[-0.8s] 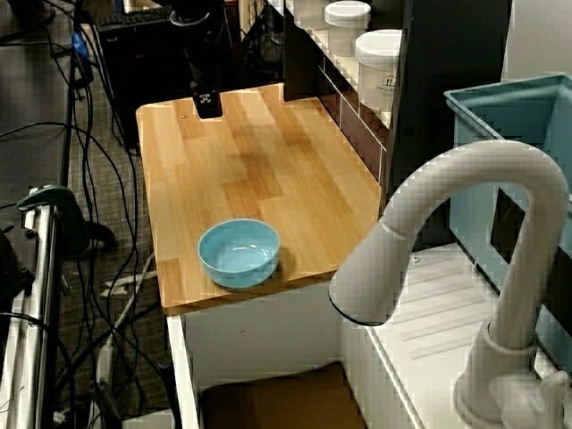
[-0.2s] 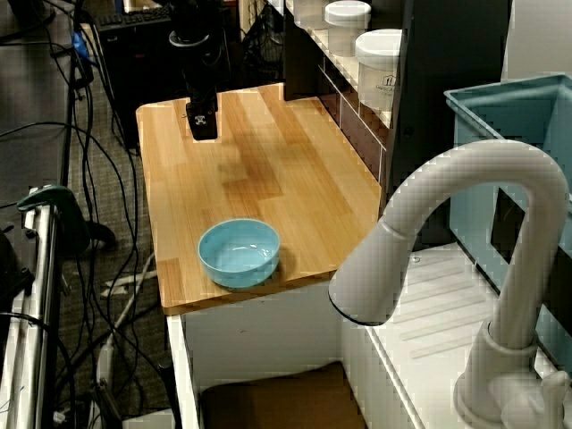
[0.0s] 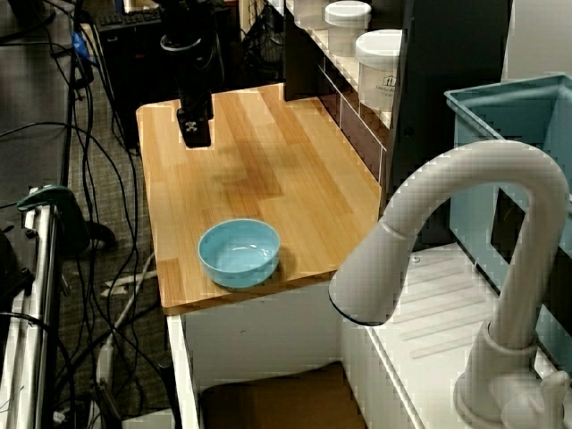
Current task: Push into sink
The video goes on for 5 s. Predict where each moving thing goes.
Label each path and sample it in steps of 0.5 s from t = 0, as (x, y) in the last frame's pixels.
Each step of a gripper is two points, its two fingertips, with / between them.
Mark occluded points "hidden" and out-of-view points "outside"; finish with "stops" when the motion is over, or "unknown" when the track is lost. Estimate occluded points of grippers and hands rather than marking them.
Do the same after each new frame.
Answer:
light blue bowl: (239, 253) (239, 253) (239, 253) (239, 253) (239, 253) (247, 261) (315, 370) (299, 404) (288, 399) stops
black robot gripper: (198, 147)/(200, 141) (198, 178)/(200, 172) (203, 195)/(205, 189) (205, 212)/(207, 206) (213, 217)/(214, 211) (224, 229)/(226, 223) (237, 262)/(239, 255) (233, 295)/(236, 288) (222, 295)/(225, 287) (218, 291)/(221, 284) (218, 292)/(221, 285)

